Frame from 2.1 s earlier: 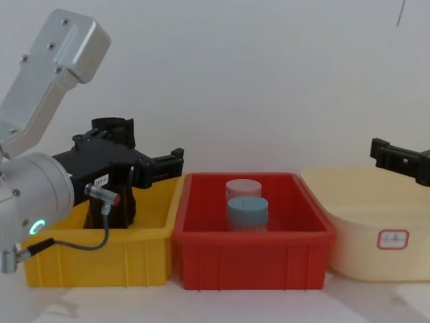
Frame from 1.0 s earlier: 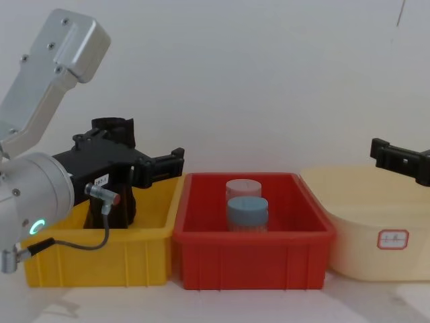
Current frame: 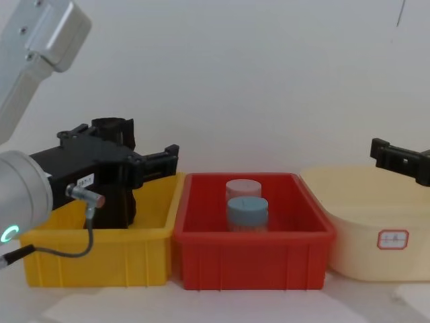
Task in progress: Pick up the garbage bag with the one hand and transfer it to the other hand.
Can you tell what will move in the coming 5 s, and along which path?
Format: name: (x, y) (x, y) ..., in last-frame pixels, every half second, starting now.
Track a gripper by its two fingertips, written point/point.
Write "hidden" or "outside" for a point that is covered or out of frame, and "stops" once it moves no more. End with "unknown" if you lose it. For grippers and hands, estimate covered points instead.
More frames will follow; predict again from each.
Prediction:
black garbage bag roll: (107, 195) (107, 195) (107, 195) (107, 195) (107, 195) (107, 195) (107, 195) (109, 188) (113, 162) (142, 126) (188, 110)
robot's left gripper: (118, 133)/(178, 155) (71, 133)/(135, 154) (38, 141)/(105, 156) (51, 155)/(113, 165) (62, 156)/(121, 164) (73, 154)/(128, 161) (93, 154)/(140, 160) (105, 144)/(131, 147) (112, 120)/(134, 124) (143, 76)/(164, 81) (197, 43)/(217, 47)

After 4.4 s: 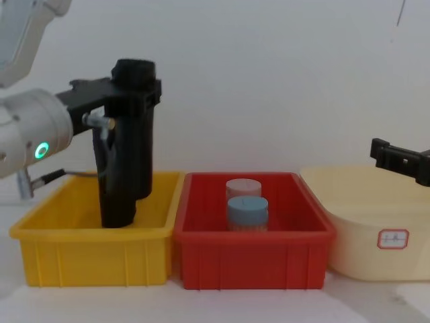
black garbage bag roll: (132, 129) (179, 113) (225, 97) (271, 81) (281, 85) (284, 86) stops
robot's left gripper: (134, 85)/(156, 89) (185, 47)/(206, 52) (245, 31)/(265, 34) (279, 30)/(299, 32) (290, 34)/(311, 36) (293, 35)/(314, 37) stops
robot's right gripper: (376, 148)/outside (376, 148)/outside (376, 148)/outside (377, 145)/outside (359, 132)/(416, 125) (326, 133)/(382, 125) (293, 143)/(346, 129) (262, 144)/(314, 126) (251, 139)/(302, 121) (249, 134)/(300, 117) (248, 132)/(298, 116)

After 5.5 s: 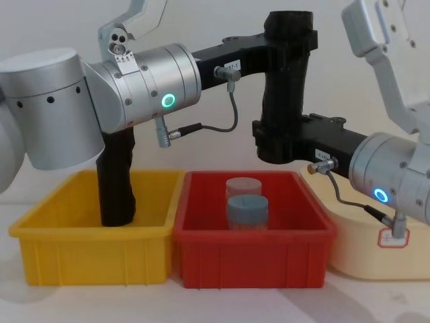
black garbage bag roll: (284, 87) (283, 88) (282, 90) (282, 90) (283, 89) (286, 88) (289, 87) (320, 89) (363, 104) (384, 151) (400, 188)
robot's left gripper: (295, 36)/(315, 38) (293, 35)/(317, 38) (283, 34)/(329, 39) (272, 33)/(323, 39) (254, 31)/(305, 37) (221, 32)/(273, 36) (154, 37)/(207, 39) (123, 39)/(178, 42) (115, 41)/(171, 46) (117, 43)/(172, 48) (118, 45)/(174, 49)
robot's right gripper: (257, 128)/(286, 120) (257, 130)/(285, 122) (257, 130)/(285, 122) (256, 130)/(285, 122) (256, 130)/(285, 121) (256, 130)/(285, 121) (263, 127)/(292, 119) (296, 126)/(325, 120) (341, 140)/(371, 133) (368, 150)/(412, 140) (362, 150)/(415, 137)

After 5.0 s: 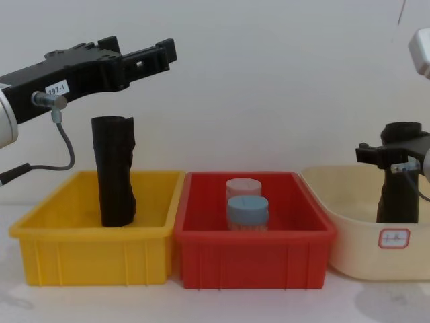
robot's right gripper: (362, 150)/(415, 137) (360, 108)/(417, 99) (356, 67)/(414, 60) (321, 102)/(375, 89) (296, 142)/(347, 127) (274, 168)/(321, 152) (254, 185)/(300, 169) (240, 192)/(286, 177) (233, 201)/(280, 186) (226, 209)/(274, 194) (223, 217)/(271, 201)

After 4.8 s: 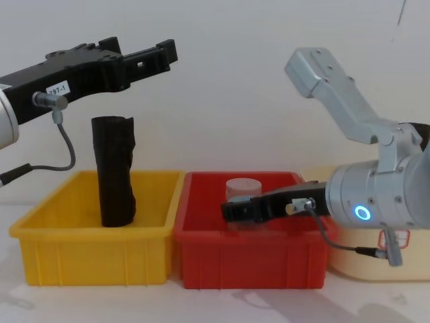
blue-lidded toothpick jar: (247, 228) (247, 228) (255, 224) (265, 213) (287, 176) (311, 150) (342, 172) (373, 193) (369, 211) stops
robot's right gripper: (224, 213)/(272, 197) (223, 220)/(270, 204) (234, 218)/(266, 207) (241, 205)/(273, 196) (257, 158)/(290, 153) (294, 125)/(328, 121) (334, 134)/(369, 129) (350, 160)/(389, 153) (351, 166)/(404, 156) (345, 157)/(397, 148) (335, 163)/(388, 154)

